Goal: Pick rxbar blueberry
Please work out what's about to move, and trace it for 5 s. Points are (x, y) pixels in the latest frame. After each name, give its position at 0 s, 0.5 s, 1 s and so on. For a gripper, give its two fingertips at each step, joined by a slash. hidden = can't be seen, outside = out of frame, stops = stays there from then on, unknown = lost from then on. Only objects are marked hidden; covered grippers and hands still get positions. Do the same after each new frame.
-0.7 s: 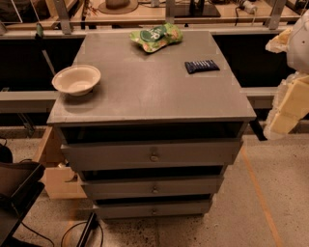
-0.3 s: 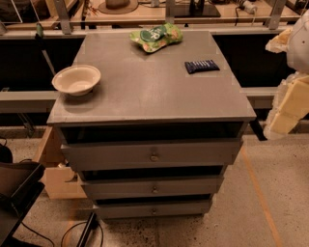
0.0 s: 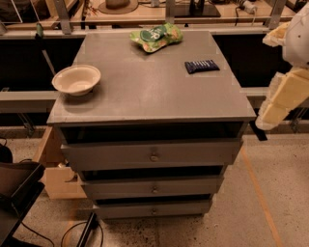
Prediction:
robot gripper: (261, 125)/(265, 41) (260, 90)/(278, 12) (255, 69)/(281, 3) (252, 57)/(281, 3) (253, 52)/(285, 0) (237, 49)/(270, 7) (221, 54)/(251, 23) (211, 65)/(234, 38) (203, 72)/(221, 47) (196, 76)/(212, 53) (189, 77)/(205, 55)

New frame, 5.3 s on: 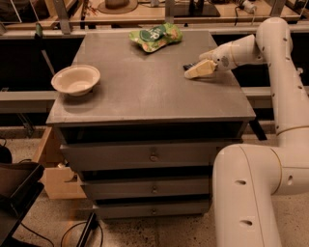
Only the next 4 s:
dark blue rxbar blueberry bar: (199, 67) (197, 67) (195, 67) (195, 67) (195, 67) (195, 67) (195, 67) (193, 59) (191, 50)
robot gripper: (186, 75)/(200, 57) (186, 74)/(198, 58) (187, 71)/(196, 59) (187, 71)/(196, 59) (187, 71)/(196, 59) (187, 71)/(196, 59) (187, 71)/(196, 59) (185, 63)/(194, 50) (184, 55)/(193, 41)

